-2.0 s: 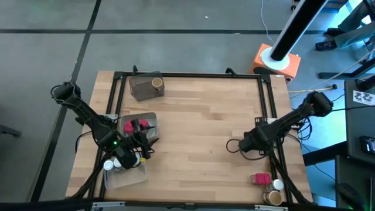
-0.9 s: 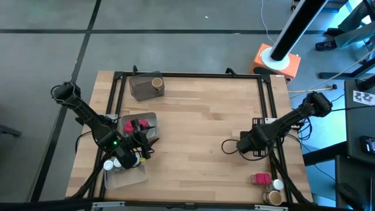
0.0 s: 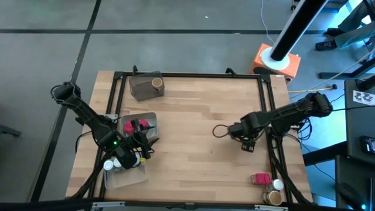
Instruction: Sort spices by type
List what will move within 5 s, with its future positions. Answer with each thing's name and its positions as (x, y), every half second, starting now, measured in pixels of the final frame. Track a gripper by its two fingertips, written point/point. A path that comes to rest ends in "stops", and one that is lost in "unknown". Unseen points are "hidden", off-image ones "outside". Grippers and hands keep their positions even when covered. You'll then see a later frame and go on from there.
tan-lidded spice jar: hidden (229, 137) hidden hidden hidden hidden hidden (200, 132) stops
robot's left gripper: (156, 127)/(159, 137) (156, 127)/(159, 137) (156, 127)/(159, 137) (156, 128)/(159, 138) (156, 128)/(159, 138) (156, 128)/(159, 139) (157, 129)/(160, 139) (168, 129)/(170, 139) (187, 123)/(188, 136) (203, 125)/(205, 138) (202, 120)/(206, 133)
robot's right gripper: (248, 142)/(250, 133) (232, 140)/(235, 131) (217, 138)/(220, 128) (204, 135)/(207, 126) (201, 134)/(205, 125) (199, 134)/(203, 125) (196, 134)/(200, 122) (216, 132)/(219, 118) (224, 134)/(228, 122) (221, 133)/(225, 122) (220, 132)/(225, 121)

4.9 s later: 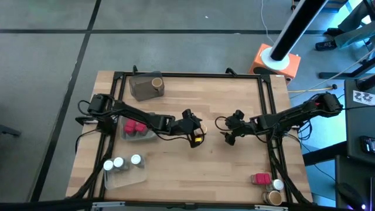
tan-lidded spice jar: (200, 132) (200, 131) (199, 129) (193, 121) hidden hidden hidden hidden hidden hidden (140, 85)
robot's left gripper: (202, 121)/(206, 133) (202, 123)/(206, 135) (202, 124)/(205, 134) (190, 109)/(195, 119) (157, 86)/(165, 94) (134, 75)/(144, 79) (139, 76)/(149, 80) (137, 77)/(147, 80) (137, 77)/(147, 80) (148, 72)/(158, 77) (177, 105)/(182, 117)
robot's right gripper: (220, 132)/(225, 121) (220, 132)/(225, 120) (219, 132)/(224, 120) (219, 132)/(223, 120) (219, 131)/(223, 120) (219, 131)/(223, 119) (219, 131)/(223, 119) (219, 131)/(223, 119) (219, 131)/(223, 119) (219, 132)/(223, 120) (219, 141)/(220, 128)

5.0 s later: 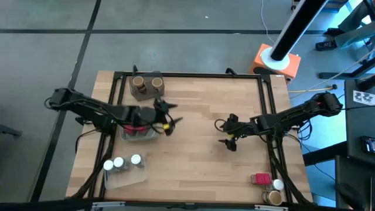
red-lidded spice tin: (261, 179) (261, 179) (261, 179) (261, 179) (261, 179) hidden hidden (205, 138) (200, 132) hidden (199, 132)
robot's left gripper: (177, 105)/(182, 117) (186, 125)/(190, 136) (186, 124)/(190, 135) (186, 123)/(190, 134) (186, 123)/(190, 134) (186, 123)/(190, 134) (185, 125)/(190, 136) (184, 136)/(187, 147) stops
robot's right gripper: (219, 141)/(220, 128) (235, 160)/(232, 145) (254, 175)/(251, 160) (261, 184)/(260, 169) (261, 186)/(261, 171) (255, 175)/(255, 166) (226, 161)/(226, 152) (207, 141)/(207, 132) (200, 135)/(201, 127) (197, 135)/(197, 126) (202, 135)/(202, 125)

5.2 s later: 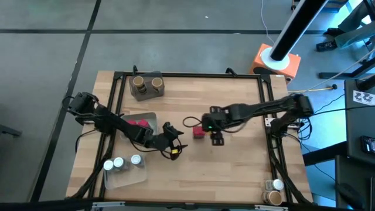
red-lidded spice tin: (199, 132) (199, 132) (199, 132) (196, 131) (192, 129) (175, 127) (153, 122) (151, 121) hidden hidden hidden
robot's left gripper: (184, 134)/(188, 145) (194, 125)/(197, 136) (197, 124)/(199, 135) (199, 126)/(200, 134) (195, 126)/(197, 134) (174, 121)/(177, 129) (147, 117)/(152, 123) (147, 120)/(154, 124) (149, 117)/(156, 121) (149, 117)/(157, 122) (151, 115)/(160, 122)
robot's right gripper: (210, 134)/(209, 124) (223, 137)/(224, 127) (220, 137)/(222, 128) (219, 133)/(222, 125) (219, 132)/(222, 124) (218, 131)/(220, 122) stops

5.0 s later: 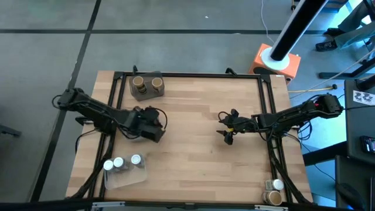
robot's left gripper: (151, 115)/(160, 122) (170, 119)/(176, 130) (180, 128)/(186, 139) (190, 132)/(195, 143) (193, 130)/(198, 142) stops
robot's right gripper: (216, 131)/(219, 122) (221, 143)/(221, 133) (235, 156)/(234, 145) (254, 167)/(253, 160) (278, 184)/(278, 182) (281, 187)/(281, 187) (279, 186)/(279, 185) (271, 179)/(271, 179) (261, 172)/(261, 171) (250, 162)/(250, 162) (250, 161)/(250, 161)

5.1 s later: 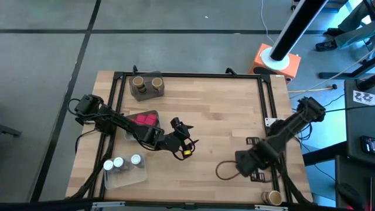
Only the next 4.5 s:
white-lidded spice jar: hidden (246, 158) (245, 159) (242, 160) (240, 162) (234, 164) (216, 164) (196, 162) hidden hidden
robot's left gripper: (194, 127)/(199, 139) (193, 127)/(198, 139) (193, 127)/(198, 139) (194, 126)/(199, 138) (194, 126)/(199, 138) (193, 130)/(198, 142) (185, 145)/(188, 157) (172, 158)/(175, 171) (168, 163)/(171, 176) (170, 160)/(173, 173)
robot's right gripper: (251, 162)/(251, 161) (251, 156)/(252, 151) (251, 161)/(252, 149) (247, 165)/(246, 153) (246, 162)/(245, 153) (239, 166)/(239, 157) (220, 166)/(220, 157) (198, 163)/(198, 155) (193, 161)/(193, 153) (194, 163)/(193, 152)

